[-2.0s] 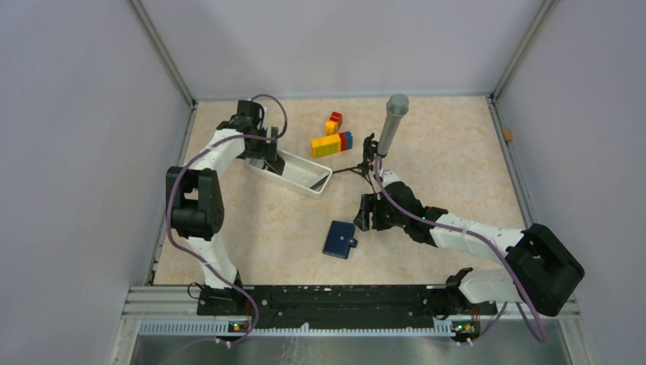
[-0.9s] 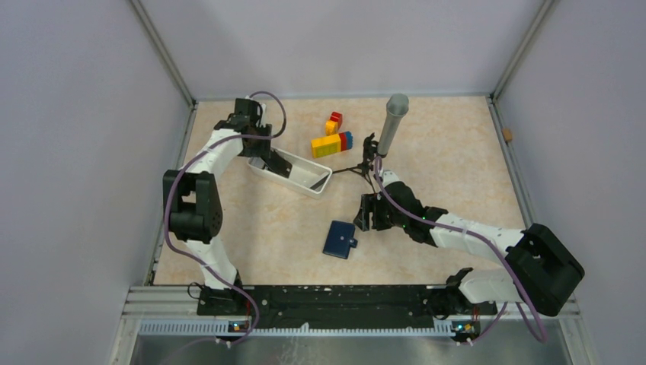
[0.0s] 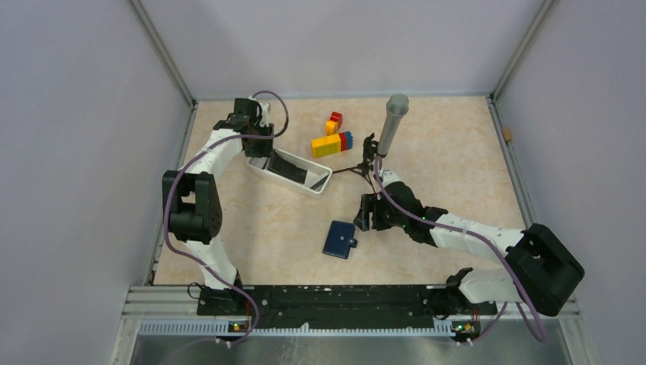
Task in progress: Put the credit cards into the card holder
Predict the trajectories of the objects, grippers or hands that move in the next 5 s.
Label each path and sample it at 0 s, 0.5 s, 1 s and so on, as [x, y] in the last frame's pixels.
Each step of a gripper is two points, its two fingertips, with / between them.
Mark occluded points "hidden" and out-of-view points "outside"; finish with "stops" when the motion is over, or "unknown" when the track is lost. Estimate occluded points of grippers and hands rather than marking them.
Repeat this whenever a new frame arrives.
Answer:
robot's left gripper: [262, 156]/[272, 156] [266, 159]/[275, 159] [266, 162]/[274, 162] [268, 164]/[275, 164] [269, 167]/[280, 167] [272, 168]/[284, 167] [271, 164]/[282, 163] [271, 164]/[279, 163] [272, 164]/[276, 163] stops

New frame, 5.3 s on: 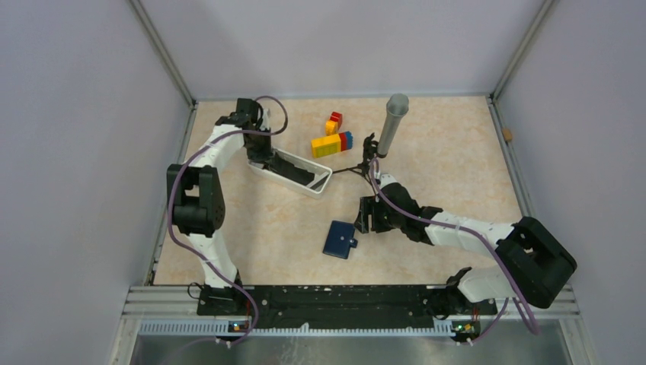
black credit card: [266, 160] [267, 158] [270, 147] [305, 165] [337, 187] [337, 189] [341, 197] [355, 218] [368, 239] [363, 238] [359, 235]
robot's left gripper: [271, 163]/[272, 163] [267, 159]/[267, 159] [260, 153]/[260, 153] [316, 164]/[316, 164] [332, 180]/[332, 180] [333, 181]/[333, 181] [335, 188]/[341, 189] [335, 227]/[360, 234] [329, 237]/[356, 245] [320, 238]/[347, 247] [320, 240]/[347, 249]
robot's right gripper: [355, 224]/[371, 222] [355, 224]/[372, 222] [358, 215]/[376, 213] [350, 196]/[363, 190] [349, 199]/[356, 196] [343, 187]/[344, 185] [343, 177]/[343, 177] [369, 215]/[369, 215] [370, 234]/[370, 234] [364, 230]/[364, 230] [357, 227]/[357, 227]

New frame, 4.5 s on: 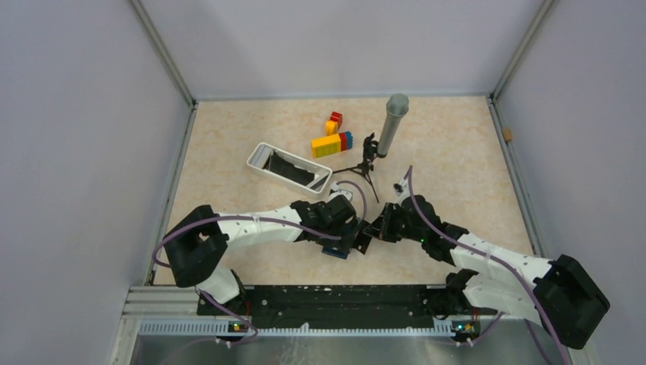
black credit card: [363, 238] [360, 235] [361, 234] [363, 233] [363, 223] [363, 222] [364, 224] [366, 224] [367, 224] [369, 223] [369, 218]
navy blue card holder: [340, 239] [336, 238] [328, 233] [323, 227] [317, 224] hidden hidden hidden [312, 211] [310, 214] hidden
robot's left gripper: [321, 238]/[348, 247] [321, 240]/[347, 249] [313, 233]/[335, 242] [316, 231]/[318, 232] [325, 213]/[329, 214] [307, 220]/[324, 231] [300, 222]/[315, 234] [297, 216]/[307, 225] [299, 206]/[306, 212] [307, 212]/[307, 212] [325, 212]/[325, 212]
robot's right gripper: [364, 230]/[364, 230] [358, 227]/[358, 227] [363, 225]/[363, 225] [364, 226]/[364, 226] [363, 214]/[363, 214] [364, 215]/[364, 215] [365, 216]/[365, 216] [368, 217]/[368, 217] [368, 217]/[368, 217] [370, 214]/[370, 214] [373, 214]/[373, 214]

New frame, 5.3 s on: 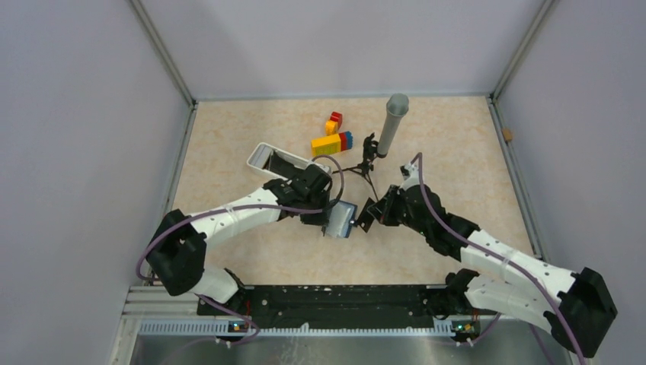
black credit card: [366, 215] [357, 216] [352, 220] [353, 222] [355, 223] [352, 218] [351, 217] [351, 218] [347, 216] [338, 218] [334, 218]
robot's left gripper: [327, 223]/[327, 223] [329, 226]/[329, 226] [327, 224]/[327, 224] [315, 219]/[315, 219] [304, 225]/[304, 225] [303, 225]/[303, 225] [303, 225]/[303, 225] [303, 226]/[303, 226] [304, 227]/[304, 227] [313, 229]/[313, 229] [305, 228]/[315, 227]
robot's right gripper: [369, 208]/[369, 208] [353, 209]/[353, 209] [350, 214]/[350, 214] [357, 211]/[357, 211] [354, 215]/[354, 215] [351, 211]/[351, 211] [349, 207]/[349, 207] [350, 210]/[350, 210] [344, 209]/[344, 209] [331, 212]/[331, 212] [331, 209]/[331, 209]

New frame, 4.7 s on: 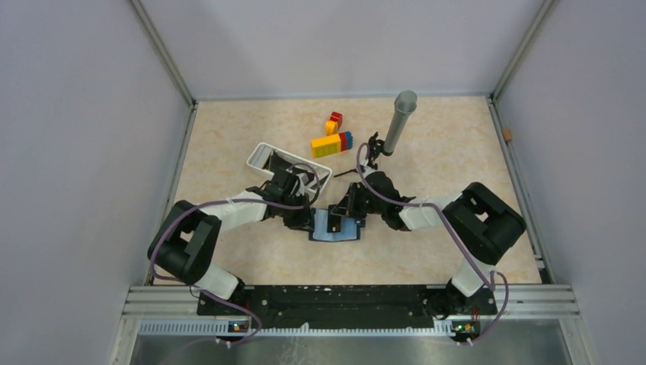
black credit card: [334, 219] [334, 218] [334, 217] [336, 216] [342, 213] [343, 209] [341, 213] [346, 225] [347, 232] stops
robot's left gripper: [312, 229]/[316, 228] [305, 226]/[317, 224] [301, 214]/[318, 212] [306, 223]/[316, 221] [315, 224]/[315, 224] [325, 225]/[325, 225] [326, 225]/[326, 225] [319, 229]/[319, 229] stops
robot's right gripper: [331, 212]/[331, 212] [331, 209]/[331, 209] [331, 209]/[331, 209] [332, 211]/[332, 211] [345, 202]/[345, 202] [339, 204]/[339, 204] [338, 204]/[338, 204] [342, 223]/[342, 223] stops

